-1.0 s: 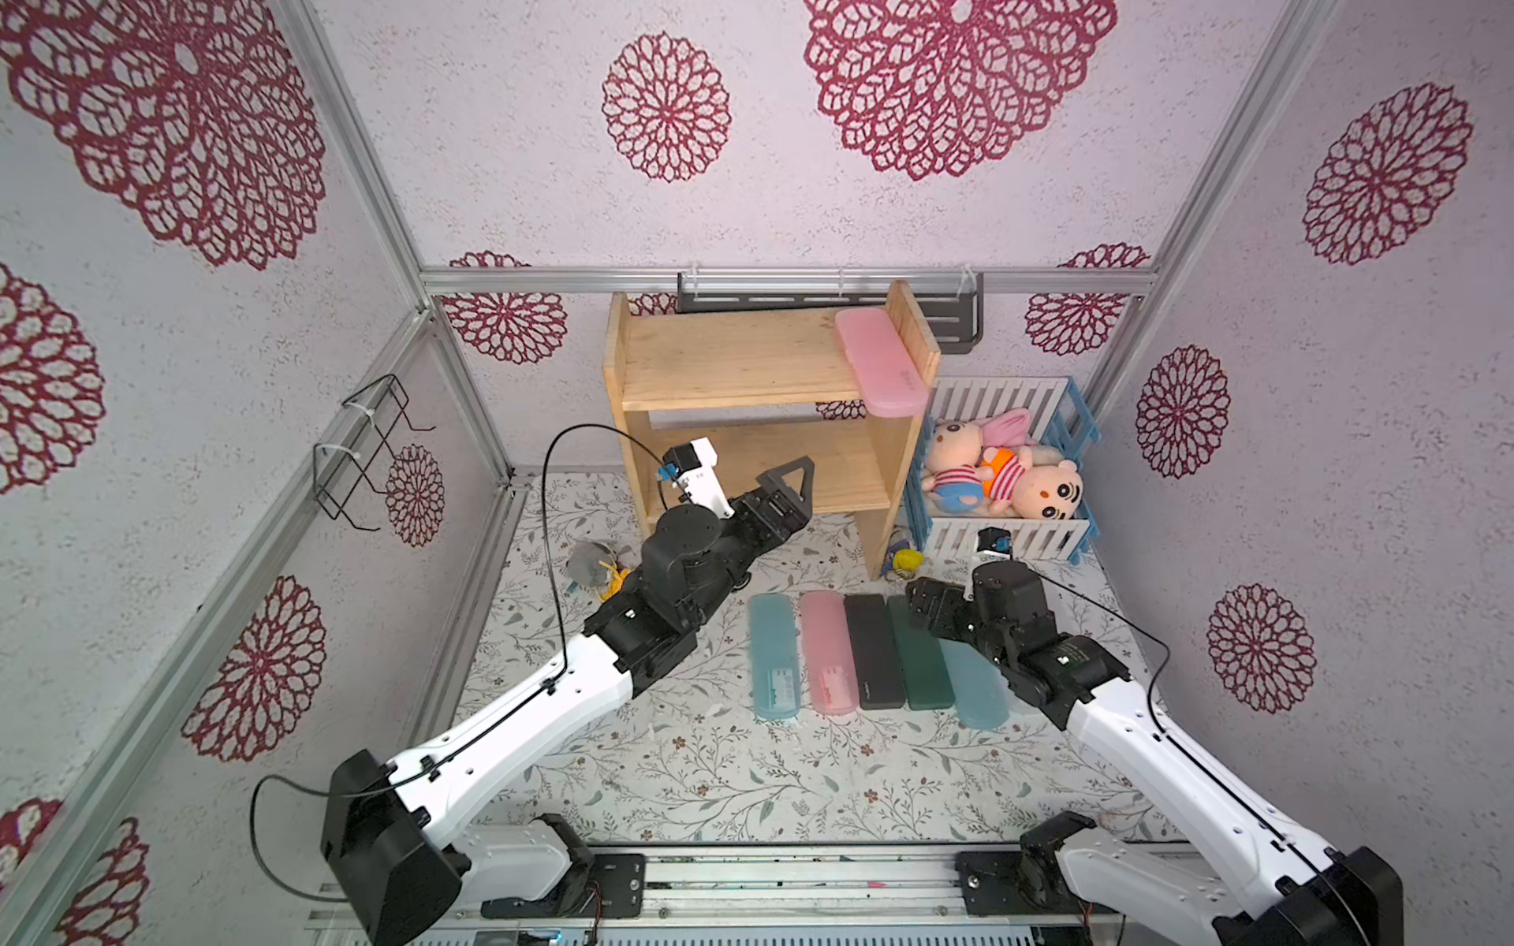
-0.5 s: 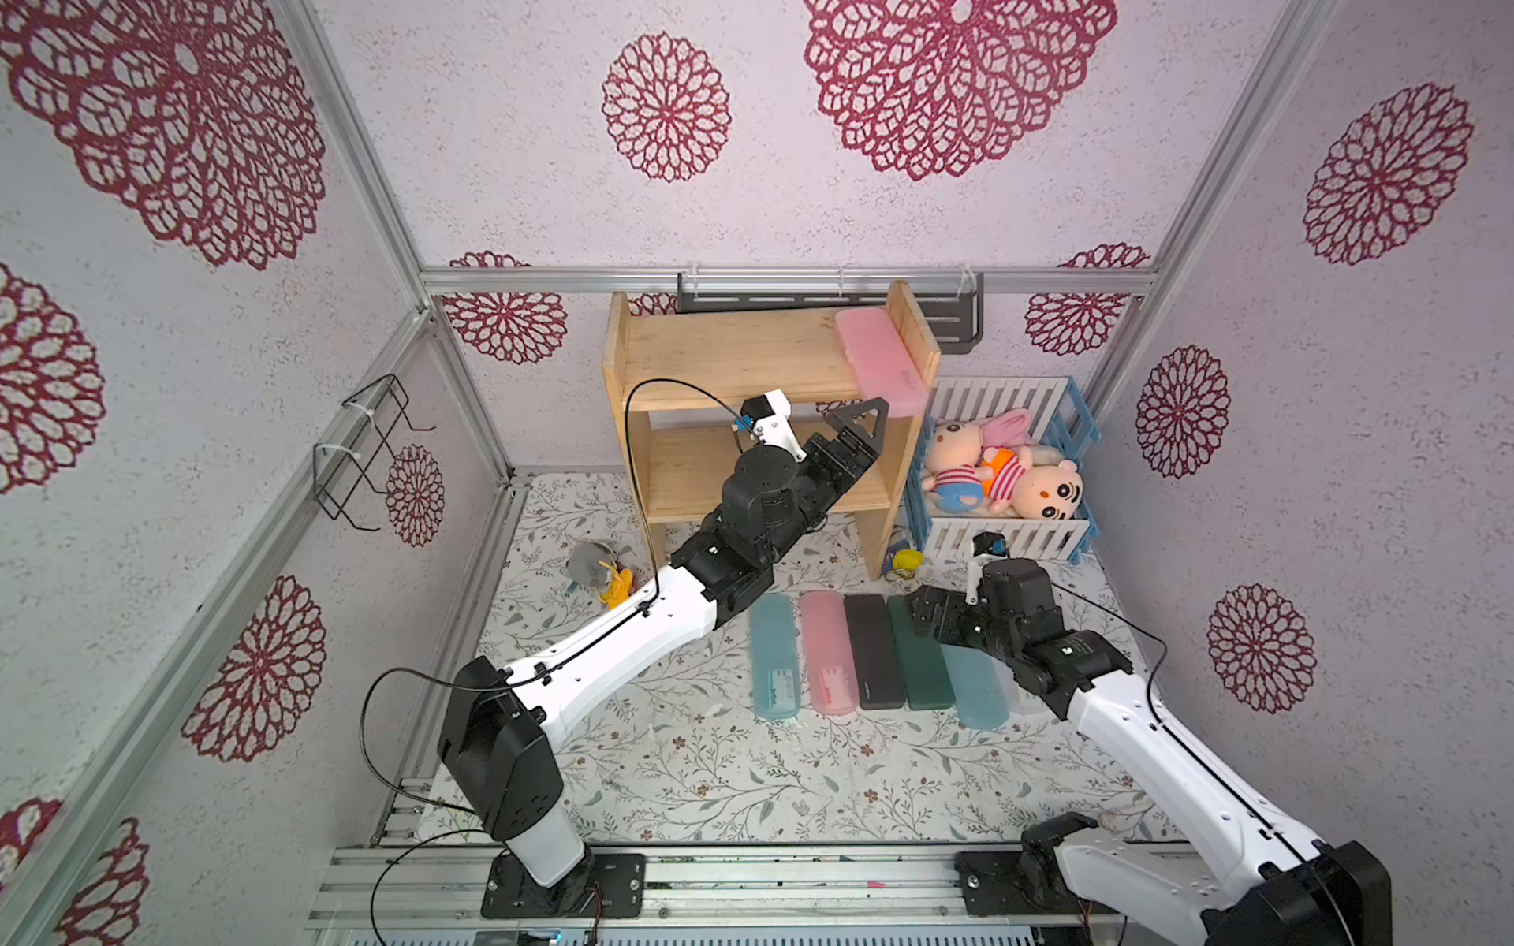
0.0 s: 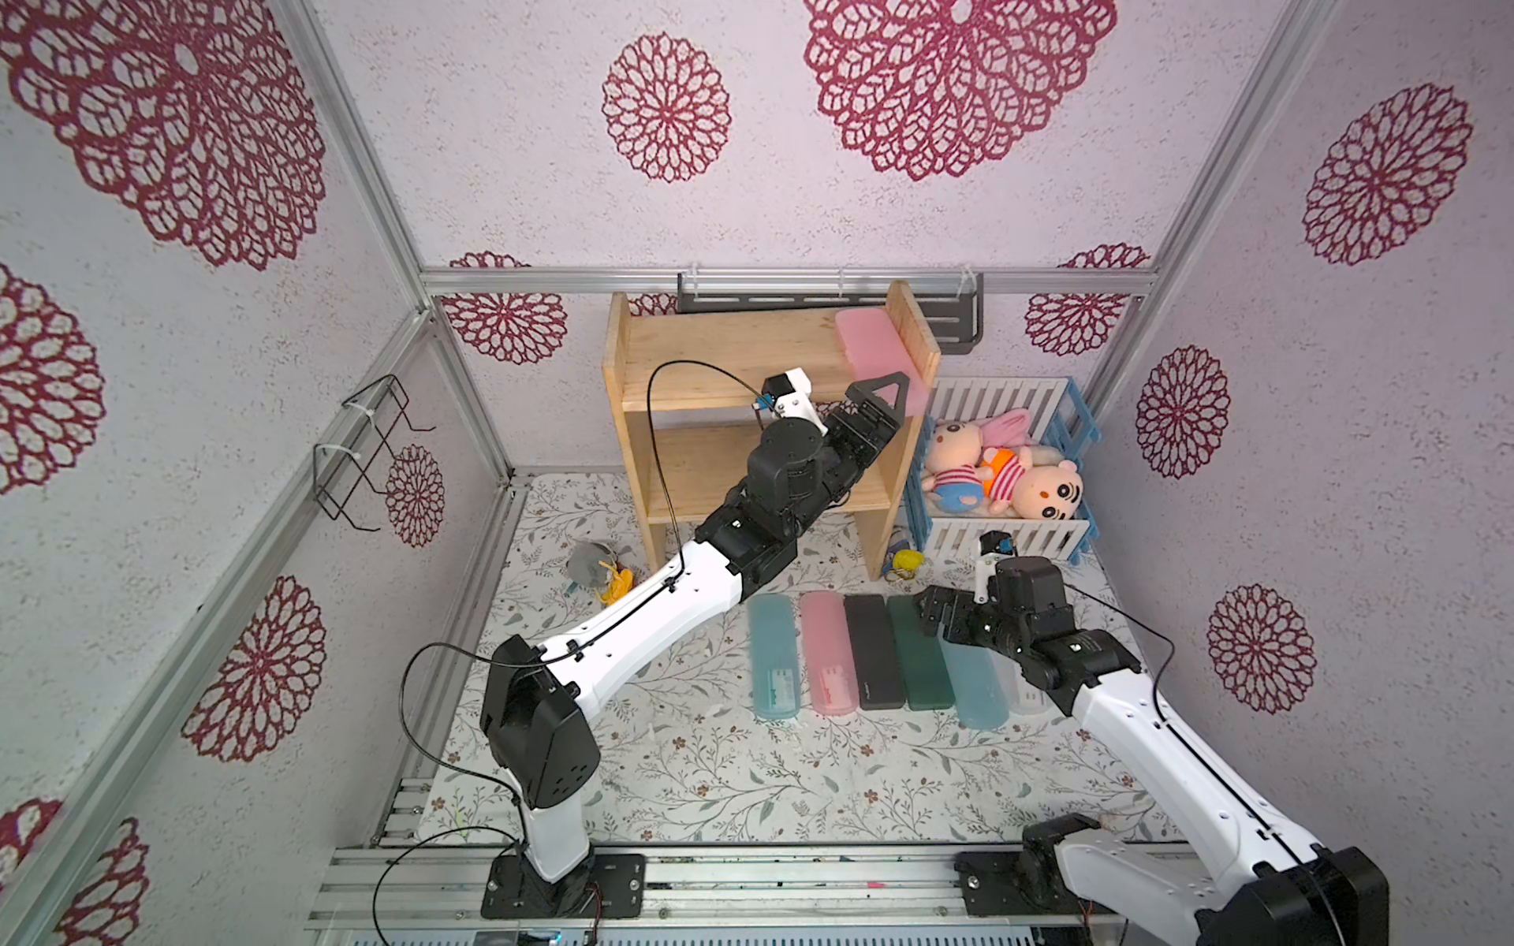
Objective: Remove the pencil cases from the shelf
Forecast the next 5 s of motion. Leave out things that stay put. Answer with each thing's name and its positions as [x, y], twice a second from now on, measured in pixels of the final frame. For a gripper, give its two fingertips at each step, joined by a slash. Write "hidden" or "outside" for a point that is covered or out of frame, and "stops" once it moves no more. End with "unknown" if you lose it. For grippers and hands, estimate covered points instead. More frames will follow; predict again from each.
pink pencil case: [880, 362] [880, 362] [880, 362] [880, 362] [880, 361] [882, 357] [880, 362] [885, 352] [793, 447] [701, 542] [656, 576]
robot's left gripper: [873, 419]/[904, 374] [875, 425]/[903, 381] [872, 421]/[897, 382] [870, 420]/[894, 381] [860, 420]/[882, 387] [866, 389]/[883, 360] [879, 398]/[896, 371] [885, 398]/[885, 397] [804, 515]/[805, 515] [692, 638]/[692, 639] [658, 652]/[659, 652]
robot's right gripper: [914, 601]/[971, 609] [916, 602]/[972, 610] [916, 602]/[972, 610] [915, 602]/[972, 610] [915, 599]/[971, 607] [914, 599]/[970, 607] [914, 599]/[971, 607] [919, 596]/[975, 604] [906, 556]/[963, 553] [761, 594]/[806, 577] [654, 601]/[708, 582]

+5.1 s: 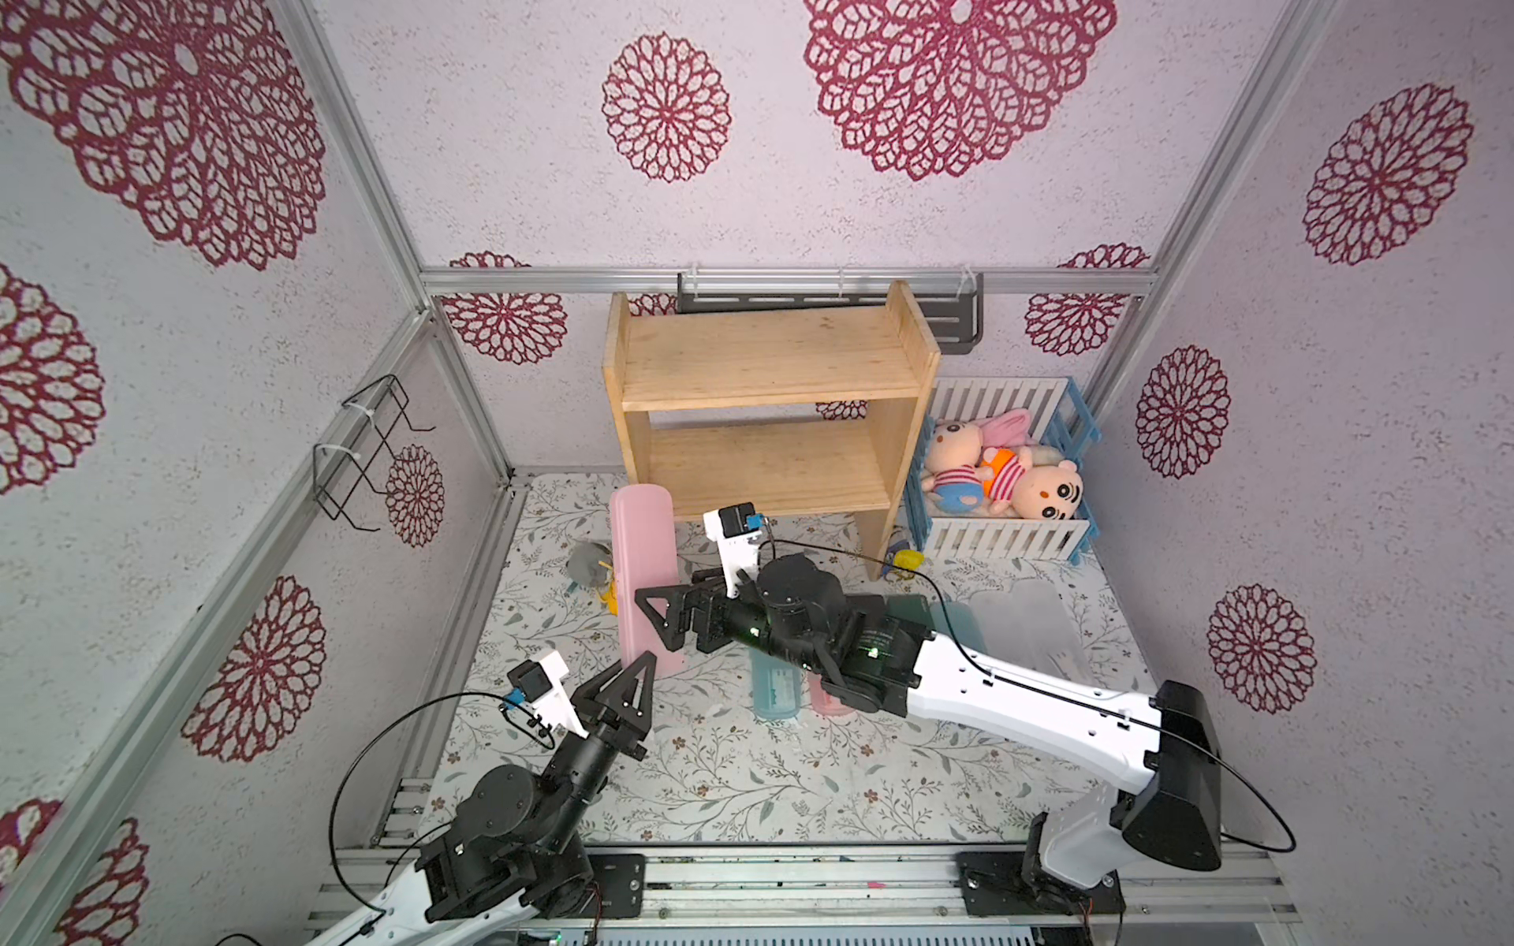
pink pencil case: [648, 579] [646, 587] [686, 608] [726, 629] [713, 638] [717, 653] stops
robot's left gripper: [650, 655]/[651, 655] [650, 660]/[651, 660] [614, 659]/[664, 661] [569, 653]/[636, 642] [552, 653]/[622, 641] [544, 650]/[616, 635] [603, 608]/[672, 596] [492, 585]/[557, 551] [464, 605]/[526, 571] [498, 612]/[556, 587] [515, 595]/[573, 578]
robot's right gripper: [637, 596]/[692, 578] [610, 589]/[667, 572] [637, 595]/[689, 581] [698, 625]/[746, 620] [689, 633]/[735, 631] [689, 629]/[743, 628] [813, 593]/[874, 588] [1014, 525]/[1080, 551] [996, 537]/[1056, 555] [980, 535]/[1040, 543] [958, 587]/[1016, 589]

